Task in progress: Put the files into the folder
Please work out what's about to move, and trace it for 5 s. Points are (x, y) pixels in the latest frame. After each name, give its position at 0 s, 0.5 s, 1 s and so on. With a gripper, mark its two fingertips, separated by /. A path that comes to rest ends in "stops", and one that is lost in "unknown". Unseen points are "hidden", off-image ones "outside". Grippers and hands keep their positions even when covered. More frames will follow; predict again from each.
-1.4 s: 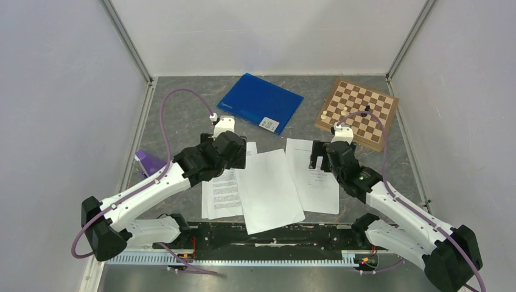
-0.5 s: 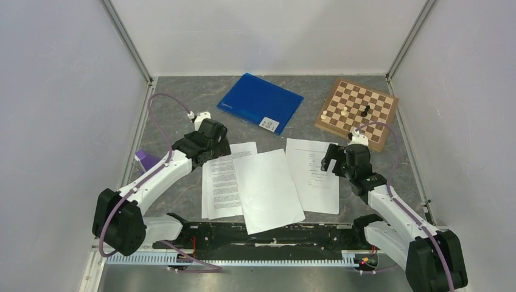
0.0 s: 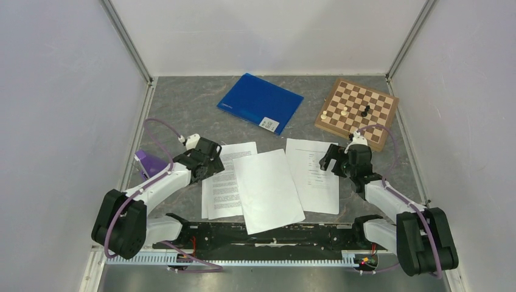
densely printed paper sheets: (231, 181) (233, 180) (234, 180) (235, 182) (238, 185) (244, 185) (243, 184) (243, 184) (238, 183) (233, 182) (233, 182)
blank white paper sheet: (268, 191) (268, 192) (268, 192) (269, 194) (273, 195) (279, 194) (278, 194) (277, 194) (271, 195) (266, 197) (265, 197)
sparsely printed paper sheet: (312, 176) (304, 178) (296, 181) (292, 183) (294, 183) (299, 181) (299, 181) (299, 181) (295, 185) (291, 188) (290, 188)
robot's left gripper: (197, 176)/(217, 167) (199, 179)/(218, 170) (205, 174)/(224, 165) (212, 176)/(231, 168) (207, 187)/(227, 180) (232, 187)/(252, 180) (218, 186)/(238, 183) (223, 187)/(233, 186) (221, 185)/(231, 184) (215, 188)/(219, 187) (201, 190)/(210, 187)
robot's right gripper: (320, 161)/(340, 166) (314, 162)/(334, 165) (300, 168)/(319, 168) (290, 171)/(310, 170) (300, 171)/(320, 169) (298, 171)/(318, 170) (304, 171)/(323, 170) (305, 171)/(323, 171) (305, 186)/(327, 183) (301, 193)/(322, 188) (291, 199)/(312, 191)

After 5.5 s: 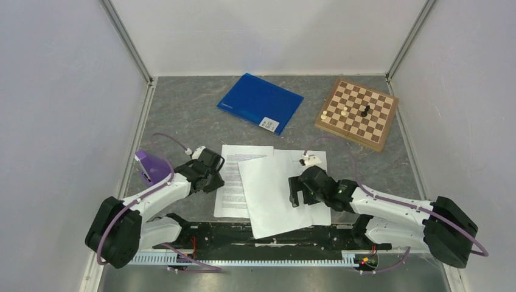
densely printed paper sheets: (244, 181) (256, 182) (261, 182) (261, 182) (261, 180) (258, 177) stops
blank white paper sheet: (275, 196) (287, 196) (293, 196) (292, 195) (285, 189) (278, 181) (276, 178) stops
sparsely printed paper sheet: (301, 188) (312, 187) (317, 187) (317, 188) (312, 187) (311, 181) (307, 177) stops
robot's left gripper: (217, 187)/(222, 184) (234, 188)/(239, 186) (234, 189)/(238, 187) (234, 189)/(238, 187) (234, 189)/(239, 187) (234, 188)/(239, 186) (224, 185)/(234, 182) (221, 171)/(221, 171) (228, 164)/(228, 164) stops
robot's right gripper: (290, 199)/(311, 193) (302, 199)/(323, 195) (305, 207)/(326, 203) (308, 218)/(329, 212) (296, 214)/(316, 210) (289, 205)/(309, 200) (285, 189)/(305, 182) (281, 173)/(302, 168) (275, 172)/(295, 166) (285, 164)/(306, 161) (274, 166)/(294, 162)

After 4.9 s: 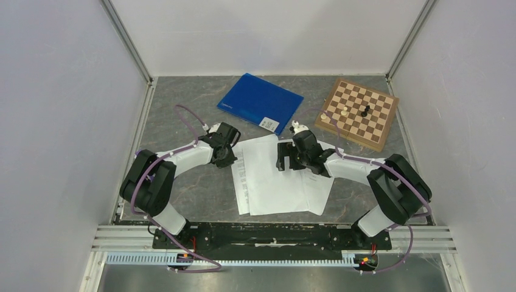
densely printed paper sheets: (260, 174) (260, 174) (260, 174) (261, 173) (262, 172) (261, 171) (261, 171) (261, 171) (261, 171) (270, 173) (288, 176)
blank white paper sheet: (276, 176) (270, 177) (268, 177) (270, 176) (270, 176) (269, 175) (268, 175) (268, 175) (268, 175) (276, 176) (291, 178)
sparsely printed paper sheet: (308, 175) (308, 175) (308, 175) (309, 173) (307, 157) (305, 137) (279, 144) (277, 157) (278, 168) (285, 173) (295, 176)
robot's left gripper: (231, 164)/(231, 164) (231, 163)/(231, 163) (234, 164)/(234, 163) (243, 171)/(243, 171) (244, 170)/(244, 170) (241, 171)/(241, 171) (226, 165)/(226, 165) (219, 171)/(219, 171) (219, 173)/(219, 173) (229, 165)/(229, 165) (252, 167)/(252, 167)
robot's right gripper: (277, 165)/(297, 162) (266, 165)/(286, 161) (313, 164)/(335, 169) (314, 168)/(334, 175) (325, 174)/(326, 174) (325, 134)/(325, 134) (286, 134)/(286, 134) (281, 166)/(294, 161) (289, 158)/(300, 155) (293, 163)/(297, 162) (306, 172)/(311, 171)

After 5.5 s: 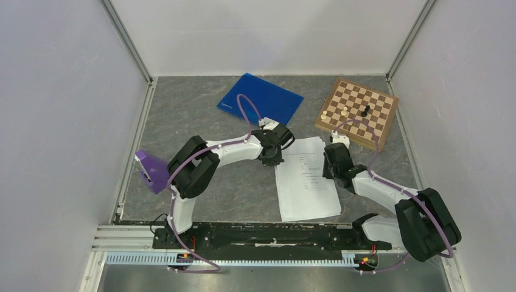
densely printed paper sheets: (305, 179) (313, 179) stops
blank white paper sheet: (305, 179) (313, 179) stops
sparsely printed paper sheet: (306, 179) (314, 178) stops
robot's left gripper: (276, 164)/(276, 164) (294, 164)/(294, 164) (289, 164)/(289, 164) (282, 155)/(287, 155) (256, 151)/(260, 150) (243, 155)/(248, 154) (239, 153)/(244, 152) (237, 152)/(242, 151) stops
robot's right gripper: (325, 170)/(329, 170) (335, 170)/(340, 171) (338, 172)/(343, 173) (336, 169)/(350, 171) (295, 133)/(307, 136) (281, 123)/(288, 128) (279, 126)/(284, 132) (277, 125)/(281, 131) stops

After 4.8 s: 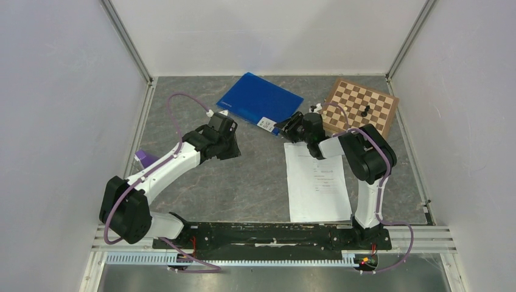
blue folder: (260, 102) (259, 102) (258, 100) (259, 91) (251, 122) (253, 133) (251, 138) (247, 143) (243, 152) (248, 156) (248, 159)
robot's left gripper: (235, 154)/(240, 153) (234, 154)/(238, 153) (225, 150)/(231, 147) (216, 120)/(227, 108) (201, 123)/(211, 109) (189, 139)/(199, 124) (194, 138)/(203, 125) (204, 139)/(204, 139) (205, 141)/(205, 141) (212, 144)/(212, 144) (190, 144)/(203, 139)
robot's right gripper: (275, 125)/(280, 130) (273, 124)/(276, 129) (270, 122)/(270, 122) (257, 108)/(258, 108) (253, 149)/(253, 149) (255, 161)/(255, 161) (256, 166)/(256, 166) (251, 173)/(260, 162) (245, 178)/(260, 158) (254, 163)/(270, 152) (247, 165)/(267, 154)

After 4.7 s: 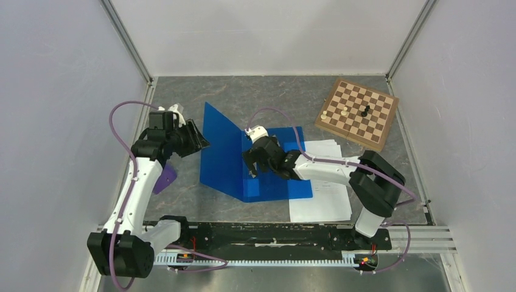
blue folder: (250, 158) (247, 159) (250, 163) (254, 168) (258, 172) stops
robot's left gripper: (199, 148)/(209, 144) (191, 143)/(203, 137) (195, 128)/(204, 125) (225, 172)/(225, 172) (223, 176)/(232, 173) (237, 153)/(254, 146) stops
robot's right gripper: (252, 166)/(271, 155) (242, 167)/(261, 156) (245, 168)/(264, 158) (265, 172)/(284, 162) (264, 177)/(281, 166) (264, 181)/(281, 169) (268, 166)/(285, 158) (270, 168)/(279, 164) (269, 171)/(274, 170) (268, 173)/(272, 172) (267, 175)/(269, 175)

